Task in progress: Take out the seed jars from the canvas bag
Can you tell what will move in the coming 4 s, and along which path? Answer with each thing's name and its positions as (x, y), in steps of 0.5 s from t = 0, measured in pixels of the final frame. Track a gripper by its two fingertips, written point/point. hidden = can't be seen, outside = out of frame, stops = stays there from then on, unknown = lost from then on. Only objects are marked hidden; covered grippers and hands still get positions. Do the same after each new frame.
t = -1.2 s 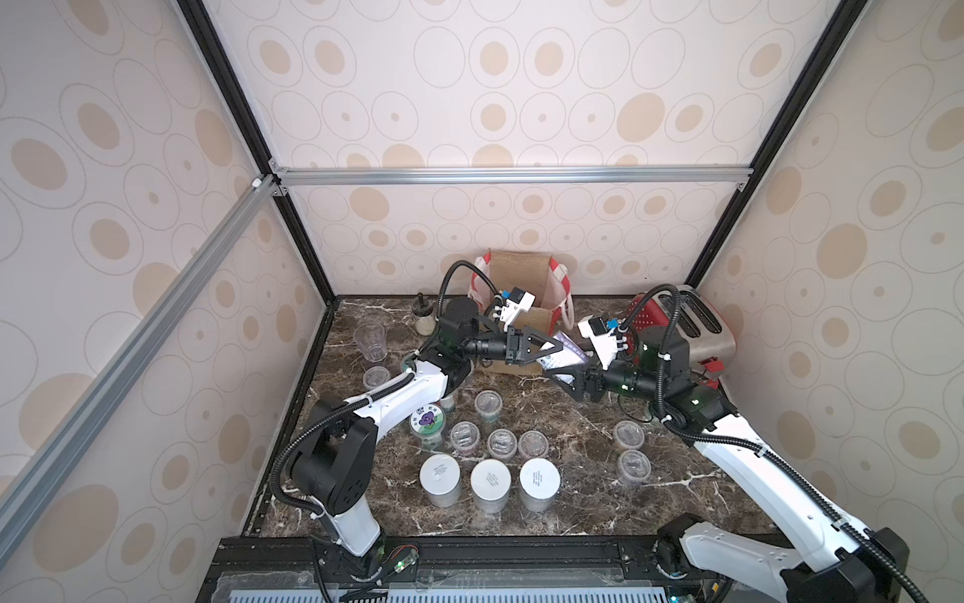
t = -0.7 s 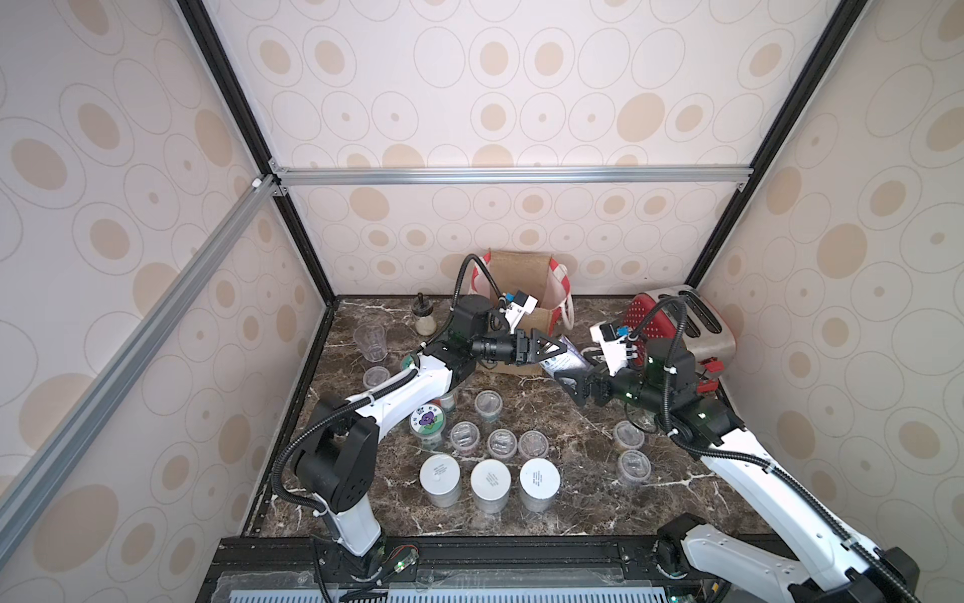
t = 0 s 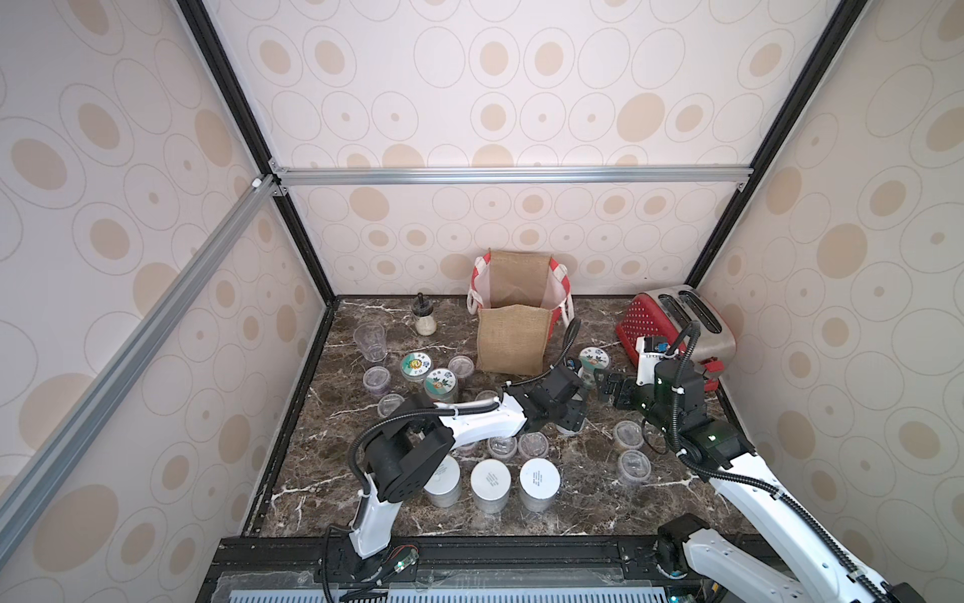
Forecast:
robot's left gripper: (556, 396)/(583, 409) (551, 382)/(587, 400) (497, 362)/(539, 380) (398, 368)/(443, 367) (349, 404)/(392, 393) (350, 405)/(391, 398) (360, 384)/(401, 380) stops
robot's right gripper: (597, 370)/(636, 373) (593, 382)/(629, 382) (605, 390)/(640, 380) (626, 381)/(670, 383) (665, 395)/(707, 412) (658, 393)/(697, 410) (632, 384)/(672, 390) (611, 371)/(648, 371) (608, 375)/(644, 374)

